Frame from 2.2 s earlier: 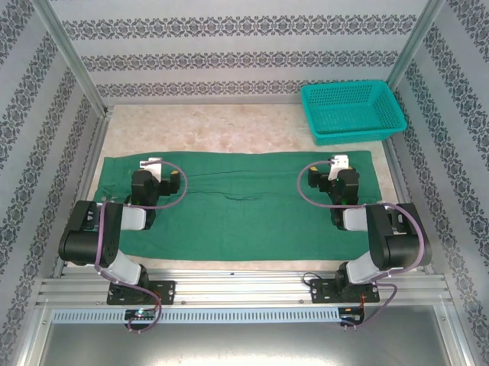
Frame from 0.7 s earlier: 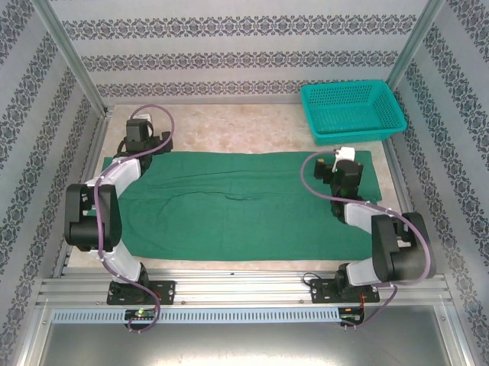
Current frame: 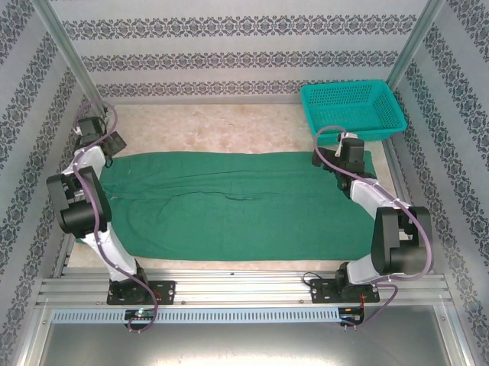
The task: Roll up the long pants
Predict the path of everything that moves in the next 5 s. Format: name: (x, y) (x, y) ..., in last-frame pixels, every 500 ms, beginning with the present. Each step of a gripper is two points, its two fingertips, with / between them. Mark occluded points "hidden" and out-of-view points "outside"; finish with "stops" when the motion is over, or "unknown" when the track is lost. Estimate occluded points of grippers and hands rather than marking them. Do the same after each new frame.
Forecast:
green long pants: (235, 207) (235, 207) (235, 207) (235, 208) (235, 208) (235, 208) (235, 208) (235, 209) (235, 209) (235, 202) (235, 192)
robot's left gripper: (96, 156)/(116, 143) (103, 162)/(122, 148) (109, 163)/(124, 152) (115, 164)/(116, 163) (117, 167)/(117, 167) (118, 167)/(119, 167) (119, 167)/(120, 166) (119, 166)/(120, 165) (121, 165)/(121, 165) (123, 164)/(124, 163) (114, 142)/(114, 142)
robot's right gripper: (320, 152)/(344, 158) (319, 156)/(344, 162) (319, 154)/(343, 161) (332, 152)/(355, 164) (359, 161)/(372, 178) (359, 168)/(362, 171) (361, 174)/(362, 174) (360, 172)/(377, 190) (361, 157)/(375, 171) (369, 162)/(370, 162) (383, 137)/(384, 138)

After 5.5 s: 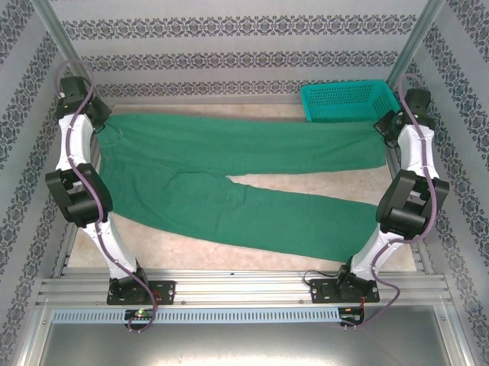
green long pants: (235, 181) (234, 169) (235, 175) (235, 187) (238, 192) (239, 198) (237, 201) stops
robot's left gripper: (100, 117)/(100, 116) (97, 101)/(98, 100) (103, 112)/(104, 112) (106, 124)/(106, 123) (98, 145)/(98, 144) (98, 165)/(99, 164) (88, 166)/(89, 164) (87, 166)/(92, 155) (120, 129)/(120, 129) (148, 159)/(148, 159) (141, 173)/(141, 173)
robot's right gripper: (385, 130)/(386, 131) (394, 100)/(395, 100) (376, 131)/(377, 132) (373, 156)/(373, 156) (380, 183)/(381, 184) (377, 209)/(378, 209) (365, 223)/(365, 224) (356, 214)/(368, 238) (326, 201)/(327, 202) (305, 207)/(305, 207) (308, 201)/(308, 201)

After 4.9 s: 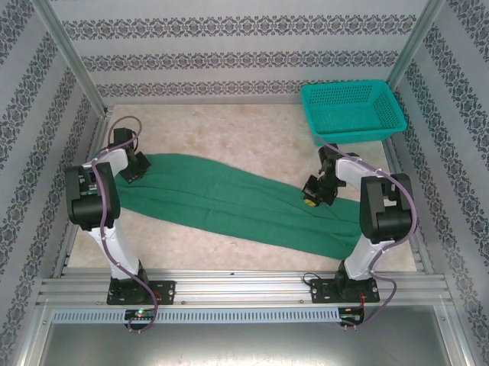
green long pants: (233, 201) (231, 197) (231, 197) (231, 197) (231, 197) (230, 194) (230, 188) stops
robot's left gripper: (141, 172)/(141, 172) (140, 176)/(140, 175) (137, 167)/(142, 163) (166, 170)/(173, 166) (167, 172)/(174, 168) (168, 172)/(175, 168) (160, 166)/(170, 161) (126, 167)/(140, 159) (123, 176)/(136, 167) (103, 191)/(115, 176) (105, 194)/(117, 178)
robot's right gripper: (308, 203)/(308, 203) (320, 186)/(320, 186) (332, 169)/(332, 169) (317, 195)/(317, 195) (307, 201)/(308, 201) (309, 186)/(310, 186) (320, 171)/(321, 171) (355, 187)/(369, 196) (349, 187)/(362, 197) (348, 181)/(360, 191) (347, 181)/(358, 190)

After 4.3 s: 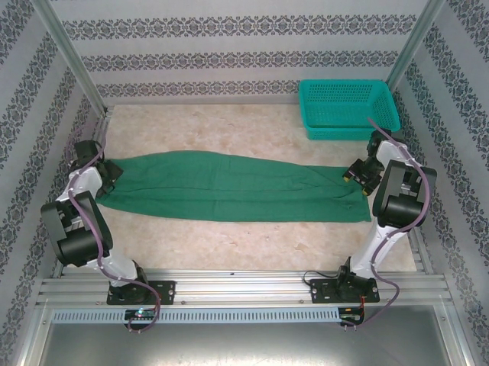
green long pants: (230, 188) (230, 188) (230, 188) (230, 188) (231, 188) (232, 187) (235, 187) (238, 185) (241, 183) (239, 185) (233, 188)
robot's left gripper: (102, 187)/(115, 173) (107, 193)/(118, 179) (105, 197)/(117, 180) (113, 201)/(120, 191) (109, 180)/(109, 180) (105, 172)/(105, 171) (105, 171)/(105, 171) (107, 169)/(107, 168) (107, 168)/(107, 168) (108, 167)/(108, 167) (104, 171)/(104, 171)
robot's right gripper: (348, 181)/(361, 191) (347, 181)/(359, 191) (345, 181)/(357, 190) (349, 184)/(353, 187) (354, 178)/(355, 178) (366, 147)/(366, 147) (366, 158)/(367, 159) (367, 149)/(368, 149) (369, 141)/(370, 141) (369, 135)/(370, 136) (364, 169)/(365, 170)

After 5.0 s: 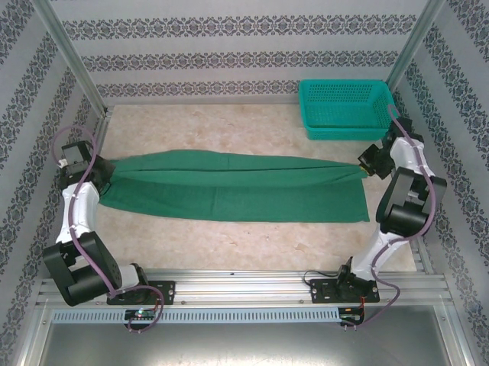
green long pants: (233, 188) (228, 194) (224, 199) stops
robot's left gripper: (104, 171)/(104, 171) (102, 185)/(102, 185) (90, 211)/(93, 202) (98, 197)/(103, 184) (110, 193)/(116, 182) (113, 191)/(117, 184) (113, 190)/(116, 185) (100, 199)/(109, 181) (97, 227)/(103, 205) (101, 223)/(105, 209) (89, 199)/(89, 199)
robot's right gripper: (364, 169)/(364, 170) (364, 190)/(364, 191) (359, 203)/(365, 209) (361, 198)/(370, 211) (352, 193)/(358, 202) (367, 171)/(367, 171) (367, 189)/(367, 189) (370, 191)/(370, 192) (367, 191)/(367, 192) stops

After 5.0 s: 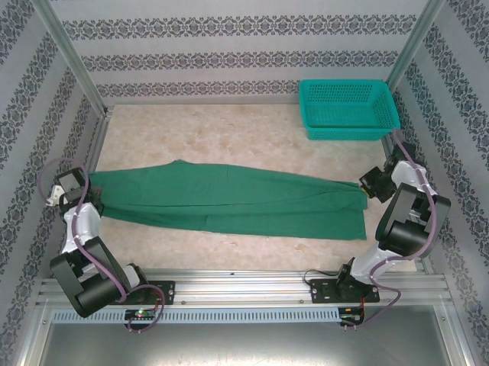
robot's left gripper: (89, 199)/(89, 199) (81, 176)/(81, 175) (82, 192)/(82, 192) (84, 202)/(84, 202) (88, 208)/(88, 208) (87, 205)/(91, 194) (92, 193)/(97, 180) (94, 193)/(100, 180) stops
robot's right gripper: (365, 191)/(365, 191) (372, 173)/(372, 174) (374, 189)/(374, 189) (373, 199)/(373, 199) (372, 211)/(373, 213) (373, 188)/(387, 206) (363, 196)/(375, 209) (358, 201)/(370, 214) (362, 204)/(363, 205) (371, 180)/(371, 180) (366, 181)/(380, 195)

